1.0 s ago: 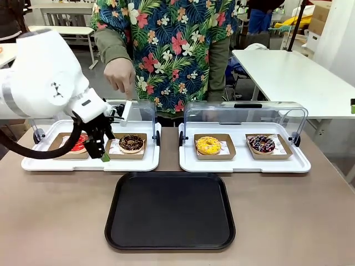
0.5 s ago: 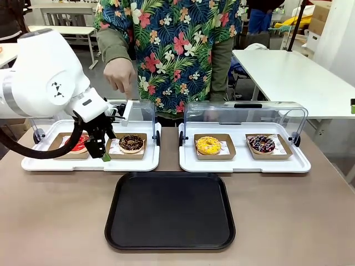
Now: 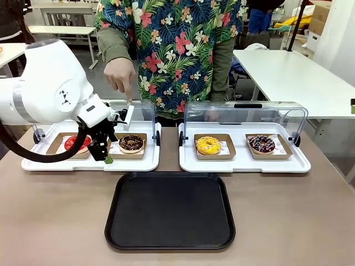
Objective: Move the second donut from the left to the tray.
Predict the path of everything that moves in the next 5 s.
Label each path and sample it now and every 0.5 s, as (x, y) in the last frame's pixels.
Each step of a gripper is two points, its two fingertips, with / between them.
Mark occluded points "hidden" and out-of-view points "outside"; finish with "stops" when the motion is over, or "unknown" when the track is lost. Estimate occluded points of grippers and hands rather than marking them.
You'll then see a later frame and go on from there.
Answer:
chocolate sprinkle donut in cardboard box: (126, 146) (126, 146) (126, 146) (126, 146) (127, 146) (127, 145) (128, 143) (127, 142) (127, 139) (127, 136) (132, 138)
robot's left gripper: (109, 161)/(116, 141) (108, 162)/(114, 142) (106, 160)/(112, 141) (108, 160)/(114, 142) (113, 156)/(115, 152) (113, 155)/(113, 155) (113, 156)/(113, 155) (113, 156)/(113, 155) (114, 155)/(114, 155) (110, 148)/(110, 147) (116, 152)/(117, 152)

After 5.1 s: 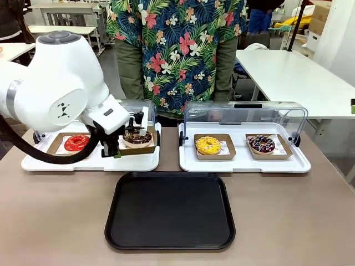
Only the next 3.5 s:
chocolate sprinkle donut in cardboard box: (134, 140) (153, 163) (175, 182) (177, 192) (178, 197) (177, 199) stops
robot's left gripper: (118, 156)/(118, 155) (136, 180)/(136, 180) (155, 201)/(155, 200) (160, 212)/(160, 211) (159, 216)/(159, 216) (158, 219)/(158, 218) (155, 229)/(159, 205) (156, 223)/(160, 198)

